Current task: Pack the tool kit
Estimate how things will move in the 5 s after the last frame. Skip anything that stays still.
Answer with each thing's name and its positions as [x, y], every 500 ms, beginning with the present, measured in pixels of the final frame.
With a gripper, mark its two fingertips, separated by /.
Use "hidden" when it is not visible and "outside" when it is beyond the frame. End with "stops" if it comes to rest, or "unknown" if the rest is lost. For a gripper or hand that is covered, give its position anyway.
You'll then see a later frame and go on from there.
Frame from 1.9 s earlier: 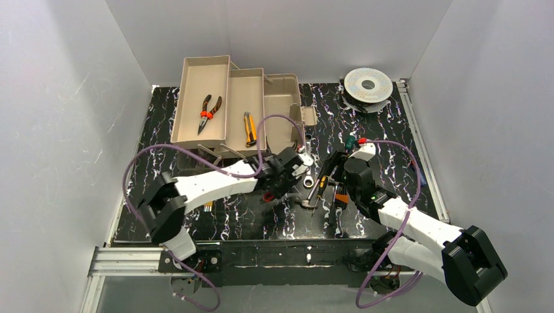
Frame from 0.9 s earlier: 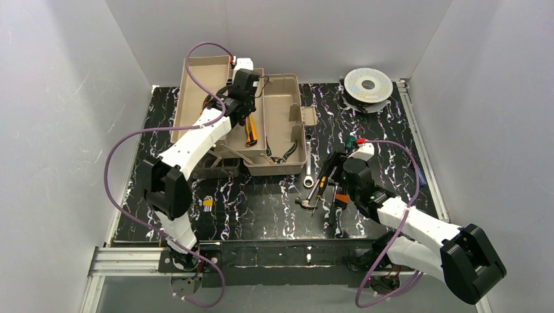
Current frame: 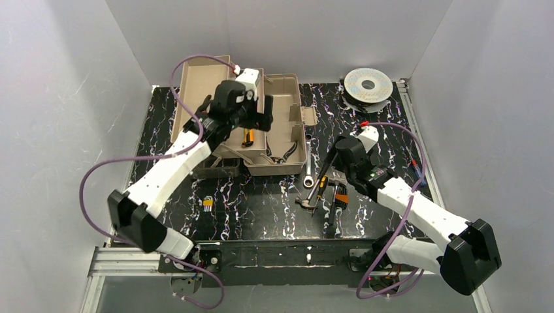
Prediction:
black hex key set in orange holder: [340, 195] [340, 195] hidden [341, 193] [342, 192] [338, 189] [323, 170] [300, 150] [282, 140] [280, 149] [280, 151]
robot's left gripper: [246, 113]/[273, 119] [261, 170]/[282, 183] [264, 181]/[282, 197] [270, 179]/[286, 197] stops
robot's right gripper: [330, 153]/[347, 160] [334, 184]/[348, 189] [332, 198]/[351, 204] [336, 197]/[349, 202] [339, 186]/[351, 191] [330, 181]/[342, 185] [312, 156]/[323, 159] [290, 140]/[301, 143] [280, 128]/[295, 133] [296, 134]/[311, 138] [326, 179]/[341, 184]

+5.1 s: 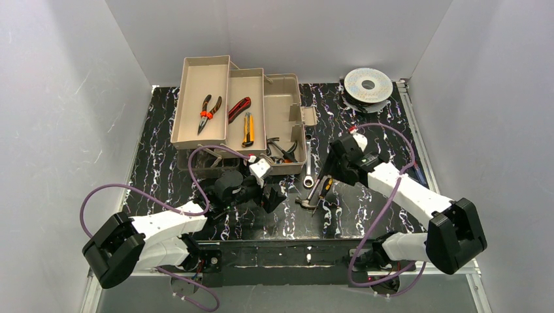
yellow and black screwdriver: [323, 193] [323, 193] [317, 184] [304, 164] [291, 144] [285, 132] [287, 131] [287, 131] [287, 131] hidden hidden
green-handled screwdriver: hidden hidden [349, 146] [349, 146] [349, 146] hidden [349, 146] hidden hidden [286, 137] [274, 155]
robot's left gripper: [270, 178]/[286, 197] [270, 179]/[286, 197] [270, 178]/[286, 197] [270, 178]/[286, 196] [269, 178]/[285, 196] [271, 180]/[286, 198] [281, 186]/[294, 206] [281, 188]/[294, 209] [281, 188]/[294, 208] [282, 188]/[294, 209] [281, 183]/[294, 205]
robot's right gripper: [325, 172]/[340, 178] [323, 188]/[336, 192] [331, 181]/[332, 181] [304, 134]/[306, 134] [280, 114]/[296, 114] [307, 128]/[326, 128] [348, 139]/[365, 145] [344, 141]/[359, 145] [348, 144]/[352, 146] [303, 119]/[306, 119] [270, 136]/[287, 133]

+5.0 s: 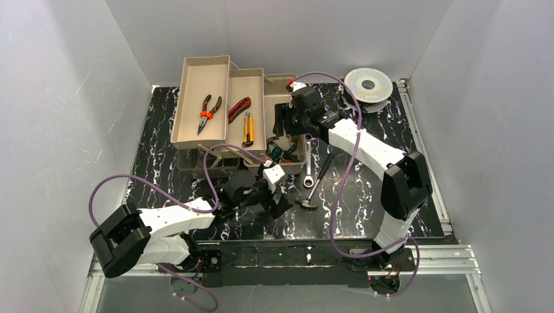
black-handled claw hammer: [317, 182] [317, 182] [317, 182] [317, 182] [315, 181] [317, 181] [314, 166] [301, 141] [285, 126] [278, 127] [278, 128]
robot's left gripper: [280, 183]/[293, 204] [280, 183]/[293, 204] [280, 183]/[294, 204] [280, 182]/[293, 203] [279, 181]/[293, 202] [279, 180]/[293, 202] [278, 181]/[292, 202] [275, 180]/[290, 202] [275, 181]/[290, 202] [275, 182]/[290, 203] [263, 175]/[282, 192]
robot's right gripper: [274, 131]/[291, 128] [320, 135]/[338, 136] [334, 160]/[352, 167] [320, 162]/[335, 169] [327, 165]/[327, 165] [330, 160]/[331, 160] [322, 138]/[323, 139] [294, 95]/[295, 95] [277, 94]/[292, 95] [290, 101]/[308, 101] [327, 139]/[345, 142]

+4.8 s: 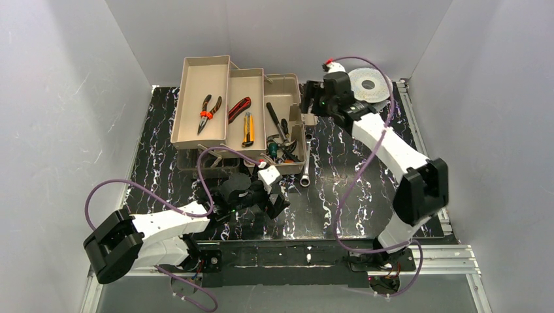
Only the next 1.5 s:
robot's left gripper: [275, 182]/[290, 203] [251, 172]/[274, 185] [197, 200]/[224, 192] [196, 210]/[218, 200]
robot's right gripper: [301, 105]/[319, 107] [330, 145]/[348, 148] [333, 158]/[349, 161] [332, 164]/[346, 167]

